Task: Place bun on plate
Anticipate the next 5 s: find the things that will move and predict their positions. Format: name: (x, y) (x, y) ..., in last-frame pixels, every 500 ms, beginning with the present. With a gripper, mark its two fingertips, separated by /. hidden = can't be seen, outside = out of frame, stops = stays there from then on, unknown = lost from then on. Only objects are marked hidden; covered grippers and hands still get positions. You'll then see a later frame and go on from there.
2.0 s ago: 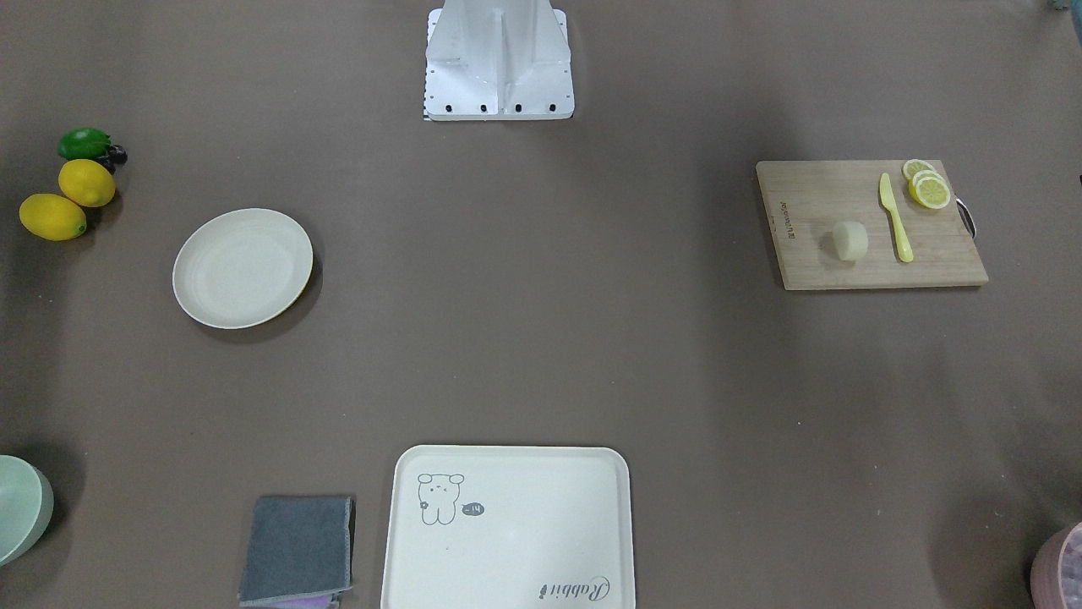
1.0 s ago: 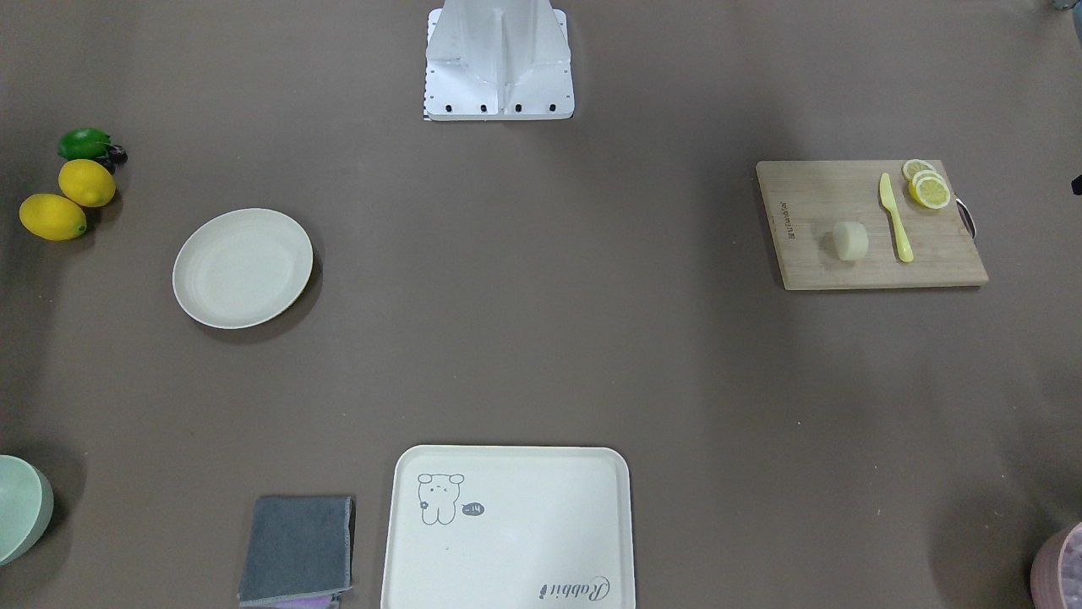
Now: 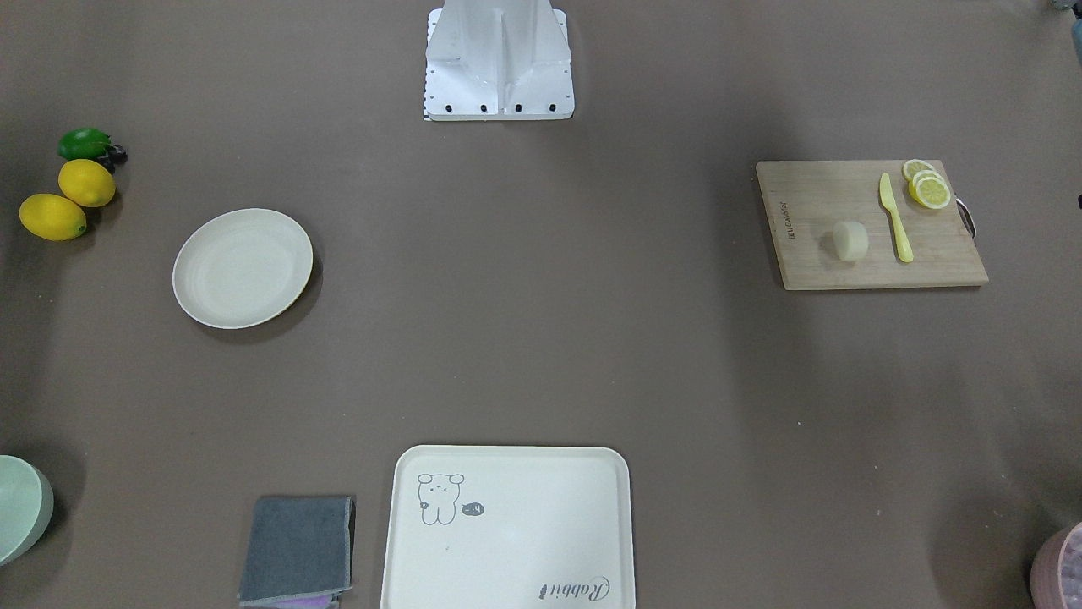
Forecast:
round cream plate: (242, 267) (242, 267) (242, 267) (242, 267) (242, 267) (242, 267) (242, 267) (242, 267) (260, 278) (284, 291) (339, 291)
robot's left gripper: outside outside outside outside outside/(1038, 225) (979, 252)/(922, 249) (946, 250)/(890, 247) (926, 245)/(871, 241) stops
robot's right gripper: outside outside outside outside outside outside (58, 293)/outside (175, 299)/(124, 310) (194, 298)/(164, 305) (196, 299)/(193, 300) (290, 304)/(287, 304)

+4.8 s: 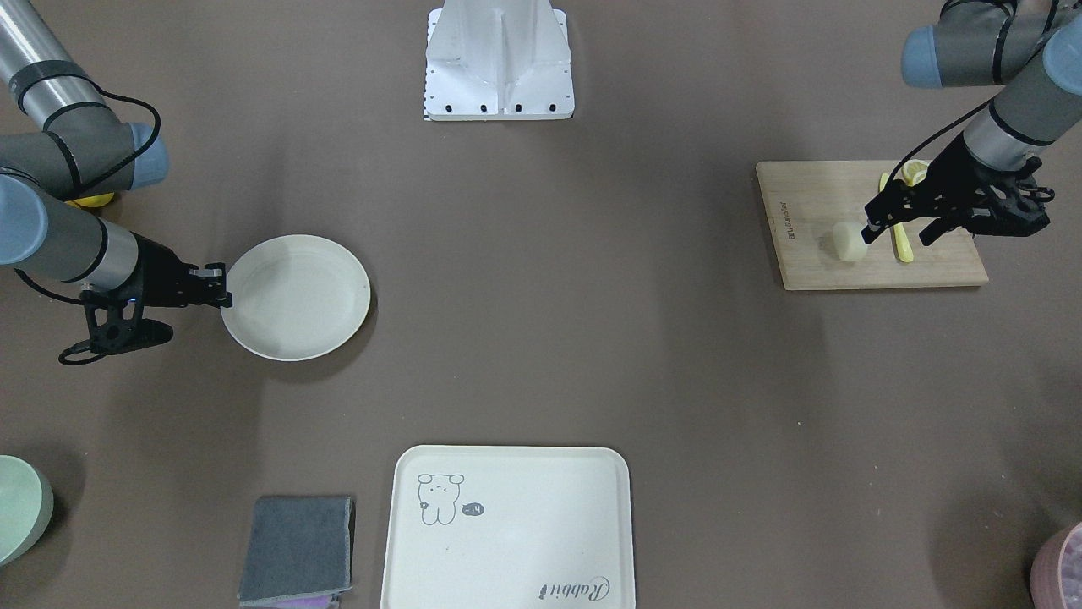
round cream plate: (296, 298) (386, 283) (476, 268) (528, 261) stops
small pale bun: (850, 240) (850, 240) (850, 240) (850, 240) (850, 240) (847, 240) (838, 238) (829, 237) (707, 234) (596, 237) (565, 250)
robot's left gripper: (921, 242)/(867, 239) (920, 241)/(866, 238) (915, 244)/(861, 240) (891, 240)/(838, 238) (882, 242)/(831, 243) (868, 243)/(832, 244) (854, 242)/(834, 241) (806, 249)/(786, 248) (646, 240)/(624, 240) (554, 242)/(532, 243) (546, 265)/(524, 266)
robot's right gripper: (231, 302)/(228, 303) (368, 292)/(365, 293) (455, 261)/(453, 261) (474, 259)/(457, 261) (488, 265)/(434, 271) (490, 266)/(434, 272) (479, 273)/(422, 279) (384, 303)/(324, 307) (220, 344)/(162, 354) (162, 351)/(104, 362) (154, 350)/(96, 361)

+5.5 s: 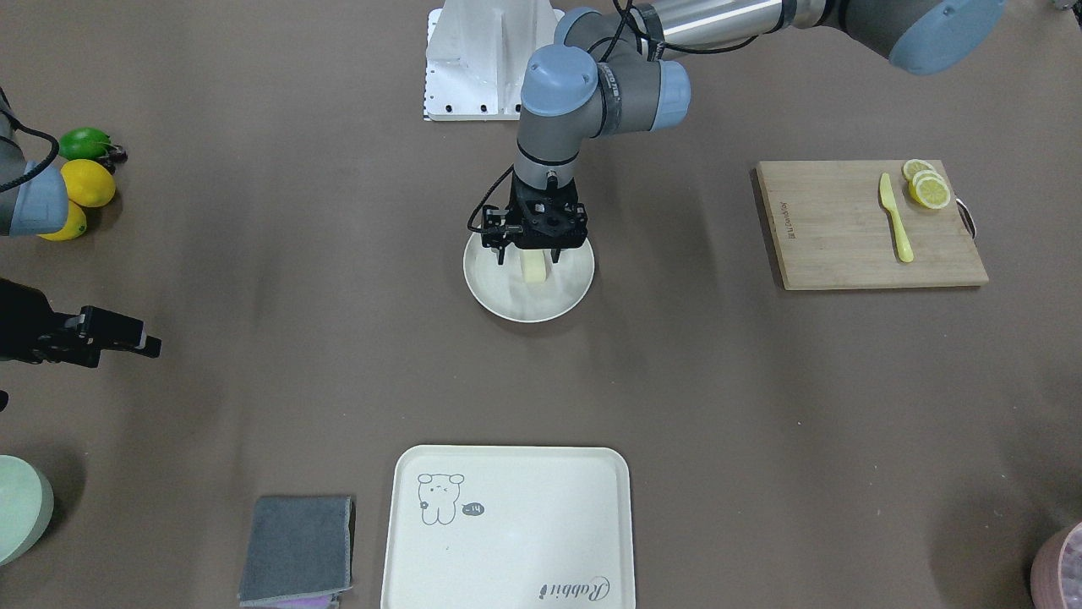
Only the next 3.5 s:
robot's left gripper: (551, 261)/(508, 261) (645, 239)/(583, 246) (884, 315)/(813, 308) (1078, 289)/(1004, 274) outside/(1051, 244) outside/(1050, 243) stops
robot's right gripper: (157, 350)/(99, 361) (155, 350)/(97, 362) (65, 373)/(3, 387) outside outside outside outside outside

